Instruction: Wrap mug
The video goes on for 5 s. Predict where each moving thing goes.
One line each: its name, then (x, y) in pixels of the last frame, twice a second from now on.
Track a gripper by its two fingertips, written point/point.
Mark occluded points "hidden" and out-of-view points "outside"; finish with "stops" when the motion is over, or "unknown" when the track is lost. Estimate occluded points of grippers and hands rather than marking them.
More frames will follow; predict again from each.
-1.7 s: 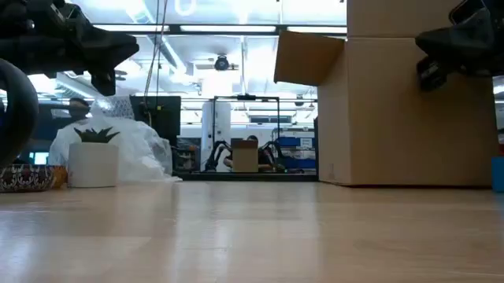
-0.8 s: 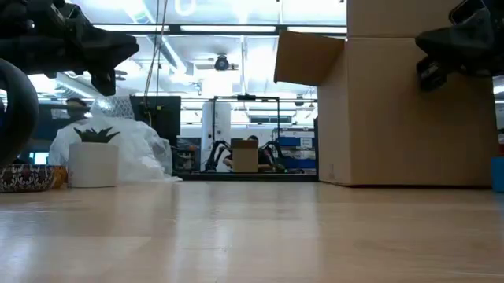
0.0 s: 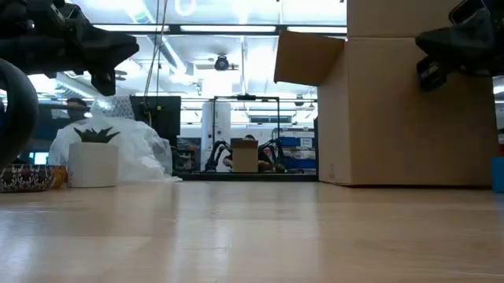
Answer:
left gripper: (139, 48)/(135, 39) (139, 48)/(135, 39) (139, 48)/(135, 39) (139, 48)/(135, 39) (137, 40)/(133, 31) (135, 31)/(131, 21) (133, 23)/(129, 13) outside (138, 22)/(132, 26) (122, 41)/(116, 43) (106, 59)/(101, 60)

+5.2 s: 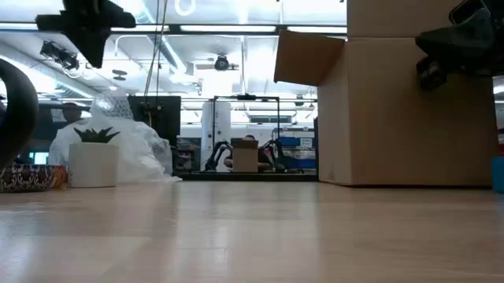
bubble wrap sheet: (113, 141) (113, 141) (113, 141) (113, 141) (113, 141) (114, 140) (122, 132) (164, 107) (205, 89) (218, 88) (206, 91)
crumpled bubble wrap: (122, 153) (122, 153) (122, 153) (122, 153) (122, 153) (122, 153) (125, 152) (148, 149) (179, 147) (207, 147) (221, 146)
left gripper: (100, 67)/(95, 67) (113, 58)/(108, 61) (105, 59)/(100, 61) (104, 87)/(100, 89) (115, 95)/(112, 97) (130, 99)/(126, 101) (160, 75)/(156, 76) outside outside outside outside

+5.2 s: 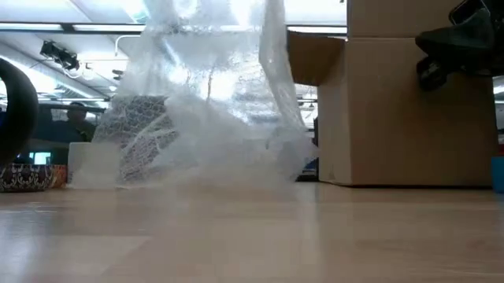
bubble wrap sheet: (201, 93) (197, 83) (150, 75) (158, 76) (164, 79) (142, 84) (126, 92) (229, 133) (287, 156) (272, 164) (256, 173)
crumpled bubble wrap: (227, 146) (232, 147) (239, 153) (236, 152) stops
left gripper: outside outside outside outside outside outside outside (414, 27)/(411, 31) (397, 14)/(387, 33) outside outside
right gripper: (416, 41)/(420, 36) (408, 40)/(412, 35) (413, 16)/(417, 12) outside outside outside outside outside outside outside outside

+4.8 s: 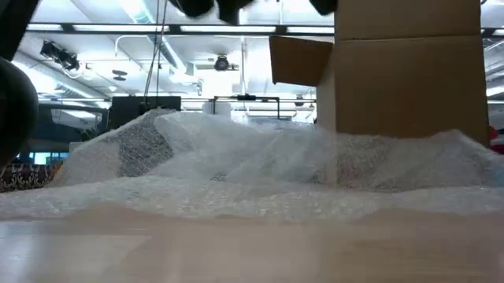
black mug: (8, 112) (8, 112) (8, 112) (8, 112) (8, 112) (8, 112) (11, 97) (16, 71) (57, 69) (149, 105) (226, 133)

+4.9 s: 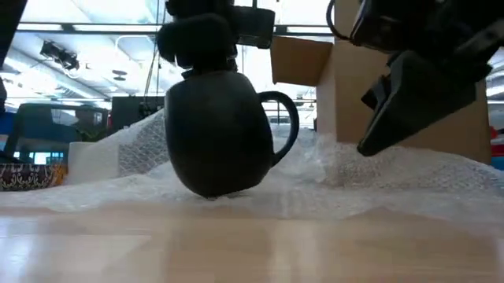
bubble wrap sheet: (254, 177) (254, 179) (254, 182) (255, 190) (256, 199) (256, 200) (256, 200) (256, 200) (256, 202) (258, 197) (281, 183)
black mug: (223, 133) (238, 135) (249, 136) (243, 134) (236, 132) (241, 133) (248, 135) stops
left gripper: (209, 98)/(214, 101) (226, 103)/(230, 105) (238, 105)/(243, 107) (233, 99)/(239, 101) (229, 93)/(235, 95) (221, 84)/(228, 85) (211, 74)/(220, 72) (155, 26)/(172, 31) (123, 11)/(128, 10) (36, 94)/(65, 90) (35, 135)/(64, 129)
right gripper: (366, 155)/(358, 149) (391, 173)/(381, 167) (409, 186)/(398, 181) (402, 182)/(392, 176) (395, 178)/(386, 172) (416, 160)/(408, 156) (443, 139)/(437, 137) (482, 184)/(475, 181) (478, 197)/(467, 193) (464, 188)/(457, 185) (393, 145)/(387, 141)

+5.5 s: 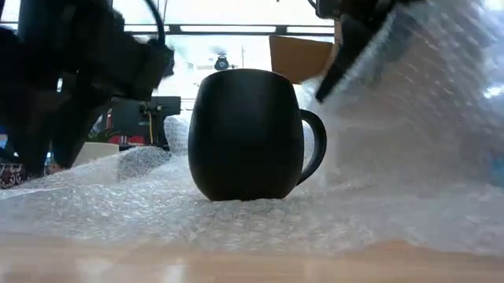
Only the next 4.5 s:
left gripper: (34, 177)/(64, 168) (89, 99)/(116, 108) (159, 66)/(177, 68) (228, 33)/(238, 29) (257, 53)/(269, 42) (264, 78)/(280, 67) (280, 79)/(287, 74) (294, 83)/(299, 78) (299, 81)/(303, 76) (277, 68)/(282, 61)
right gripper: (321, 102)/(317, 97) (282, 50)/(278, 43) outside outside outside (313, 50)/(307, 44) outside outside outside outside

